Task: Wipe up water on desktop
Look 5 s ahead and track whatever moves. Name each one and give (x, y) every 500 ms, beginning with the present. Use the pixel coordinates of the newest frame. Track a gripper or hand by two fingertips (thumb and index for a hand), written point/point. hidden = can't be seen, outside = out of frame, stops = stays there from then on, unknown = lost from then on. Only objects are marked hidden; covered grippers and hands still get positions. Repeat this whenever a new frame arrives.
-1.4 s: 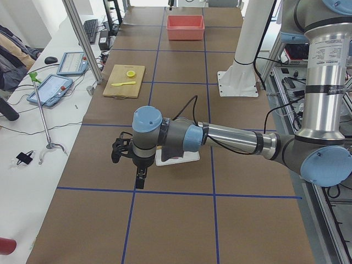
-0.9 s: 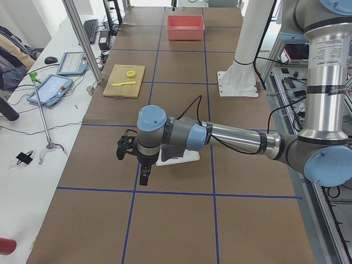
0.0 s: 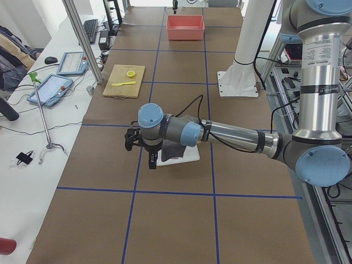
dark grey cloth: (173, 150) (173, 150) (173, 150) (173, 149) (173, 148) (167, 123) (161, 98) (159, 75) (163, 68) (166, 62) (170, 59)
human hand on the left: outside outside outside outside outside outside outside (40, 48)/(44, 48) (44, 51)/(49, 52) (49, 54)/(54, 56) (51, 56)/(57, 57)
human hand on the right: outside outside outside outside outside outside outside (37, 48)/(43, 51) (43, 52)/(49, 54) (49, 56)/(55, 58) (51, 57)/(58, 59)
robot's left gripper: (154, 165)/(156, 147) (164, 151)/(162, 136) (173, 151)/(171, 138) (176, 148)/(174, 139) (176, 143)/(176, 142) (176, 126)/(176, 125) (160, 87)/(160, 87) (160, 65)/(160, 65) (162, 57)/(162, 57) (166, 54)/(166, 53) (170, 51)/(170, 50)
robot's right gripper: (176, 14)/(175, 11) (176, 15)/(175, 12) (176, 16)/(175, 13) (176, 17)/(175, 14) (176, 17)/(175, 14) (174, 17)/(172, 14) (166, 20)/(164, 17) (164, 31)/(160, 27) (176, 45)/(169, 42) (185, 55)/(177, 51) (186, 56)/(178, 52)

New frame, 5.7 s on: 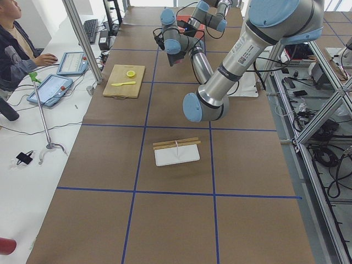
dark grey cloth: (176, 57) (176, 57) (176, 57) (177, 58) (178, 58) (182, 54) (186, 50) (189, 52) (191, 62) (193, 70) (193, 65)
human hand on the left: (51, 56)/(57, 57) (71, 31)/(75, 29) (85, 27)/(89, 25) (92, 26)/(97, 24) outside outside outside (51, 56)/(57, 58) (51, 56)/(57, 57) (51, 56)/(57, 57) outside
human hand on the right: (51, 57)/(58, 59) outside outside outside outside outside outside (51, 57)/(57, 60) (51, 57)/(58, 60) (49, 56)/(55, 57) (32, 44)/(35, 44)
robot's left gripper: (176, 48)/(176, 48) (176, 48)/(176, 47) (176, 49)/(176, 49) (173, 50)/(171, 47) (157, 60)/(148, 48) (140, 79)/(132, 65) (133, 107)/(129, 91) (131, 138)/(133, 121) (132, 145)/(135, 128) stops
robot's right gripper: (184, 55)/(177, 51) (184, 56)/(179, 53) (182, 55)/(181, 55) (182, 56)/(182, 55) (183, 59)/(183, 59) (184, 47)/(184, 46) (189, 42)/(189, 42) (197, 59)/(197, 58) (199, 78)/(199, 78) (197, 65)/(197, 65) (197, 52)/(197, 52)

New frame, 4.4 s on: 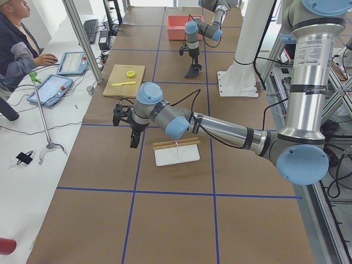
dark grey cloth: (193, 71) (193, 66) (193, 61) (193, 60) (196, 76) (193, 66) (190, 55) (187, 45) (187, 35) (187, 25) (188, 14)
human hand on the left: (51, 56)/(57, 57) outside outside outside outside outside outside outside outside outside (35, 53)/(40, 53)
human hand on the right: (51, 57)/(58, 59) (34, 46)/(38, 46) (17, 35)/(18, 32) (3, 26)/(1, 21) (5, 28)/(3, 24) (5, 27)/(3, 23) (5, 26)/(2, 22) (3, 24)/(1, 21) (12, 33)/(12, 31) (22, 42)/(26, 43) (33, 52)/(39, 54)
robot's left gripper: (132, 146)/(135, 129) (132, 146)/(134, 129) (131, 146)/(134, 129) (131, 146)/(134, 129) (131, 145)/(134, 128) (130, 146)/(132, 128) (130, 145)/(132, 128) (129, 147)/(132, 130) (129, 159)/(135, 143) (131, 163)/(138, 146) (132, 164)/(139, 146)
robot's right gripper: (197, 67)/(198, 67) (197, 54)/(197, 53) (197, 48)/(197, 47) (198, 61)/(198, 61) (200, 80)/(200, 80) (197, 74)/(197, 74) (195, 54)/(195, 54) (191, 44)/(191, 43) (182, 27)/(182, 27) (187, 15)/(187, 14) (192, 14)/(192, 13)

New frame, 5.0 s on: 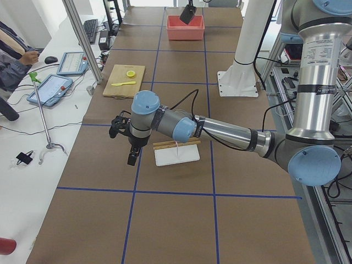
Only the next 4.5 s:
dark grey cloth: (188, 14) (188, 20) (189, 26) stops
human hand on the right: (33, 52)/(39, 54) (35, 54)/(41, 57) (36, 56)/(42, 59) stops
robot's left gripper: (132, 164)/(139, 146) (138, 166)/(144, 149) (146, 166)/(152, 148) (161, 183)/(166, 164) (158, 181)/(163, 162) (150, 180)/(154, 160) (150, 180)/(154, 161) (150, 179)/(154, 159) (149, 178)/(153, 159) (146, 180)/(150, 161)
robot's right gripper: (192, 14)/(192, 13) (192, 16)/(191, 12) (187, 13)/(186, 9) (184, 10)/(184, 6) (183, 9)/(182, 5) (181, 8)/(180, 4) stops

